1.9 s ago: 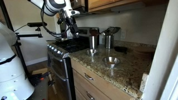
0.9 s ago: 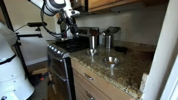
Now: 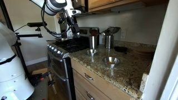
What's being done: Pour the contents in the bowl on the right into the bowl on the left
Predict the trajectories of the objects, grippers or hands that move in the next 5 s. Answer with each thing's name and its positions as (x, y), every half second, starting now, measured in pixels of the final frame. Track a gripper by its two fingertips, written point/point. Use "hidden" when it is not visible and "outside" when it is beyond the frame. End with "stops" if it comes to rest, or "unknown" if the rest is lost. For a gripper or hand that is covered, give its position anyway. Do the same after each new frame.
gripper: (79, 37)/(77, 37) (82, 37)/(80, 38) (86, 38)/(84, 39) (90, 41)/(89, 42) (98, 45)/(96, 45) (104, 50)/(102, 49) (108, 55)/(105, 53) (109, 59)/(105, 55) (108, 62)/(105, 57) (109, 62)/(105, 58) (111, 64)/(107, 60)

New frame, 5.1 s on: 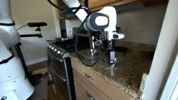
large steel bowl: (111, 62) (111, 62) (111, 62) (112, 62) (110, 61) (107, 59) (104, 58) (102, 56) (101, 54) (101, 54) (99, 54)
brown food pieces: (111, 63) (111, 63) hidden hidden hidden hidden (103, 59) (103, 57) hidden hidden hidden
gripper: (111, 65)/(107, 60) (116, 70)/(111, 64) (117, 71)/(113, 66) (116, 70)/(115, 68) (117, 67)/(117, 66) (113, 63)/(113, 63) (111, 61)/(111, 61) (110, 59)/(109, 58) (109, 57)/(109, 57) (107, 57)/(107, 57) (104, 58)/(104, 57)

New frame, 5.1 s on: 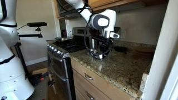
large steel bowl: (99, 54) (100, 54) (99, 51) (99, 49) (98, 47) (97, 46) (95, 46) (94, 46) stops
gripper: (104, 58)/(104, 57) (105, 58)/(104, 57) (106, 55)/(105, 54) (106, 52)/(105, 52) (104, 50)/(104, 50) (104, 47)/(104, 47) (102, 46)/(102, 46) (100, 46)/(99, 46) (100, 45)/(99, 45) (99, 44)/(98, 44) (99, 43)/(98, 44)

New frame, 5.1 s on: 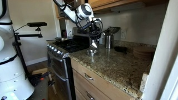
large steel bowl: (93, 46) (94, 45) (94, 44) (95, 44) (95, 45) (95, 45) (94, 44) (95, 44) (94, 44) (94, 43) (96, 41)
gripper: (99, 43)/(98, 43) (99, 42)/(98, 42) (99, 41)/(98, 42) (99, 41)/(98, 42) (99, 41)/(99, 42) (98, 41)/(98, 42) (97, 41)/(96, 41) (97, 41)/(96, 41) (97, 41)/(97, 42) (95, 40)/(95, 40) (98, 38)/(98, 39)

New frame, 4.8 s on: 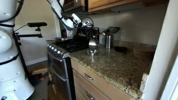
large steel bowl: (94, 42) (98, 39) (100, 38) (99, 44) (100, 49) (103, 51) (105, 53) (104, 56) (103, 58) (103, 59) (102, 60)
gripper: (96, 39)/(96, 40) (101, 35)/(101, 36) (102, 35)/(102, 35) (100, 41)/(100, 41) (103, 47)/(102, 47) (106, 52)/(106, 52) (107, 54)/(107, 54) (105, 59)/(105, 58) (104, 61)/(103, 61) (104, 63)/(104, 61) (106, 63)/(103, 59)

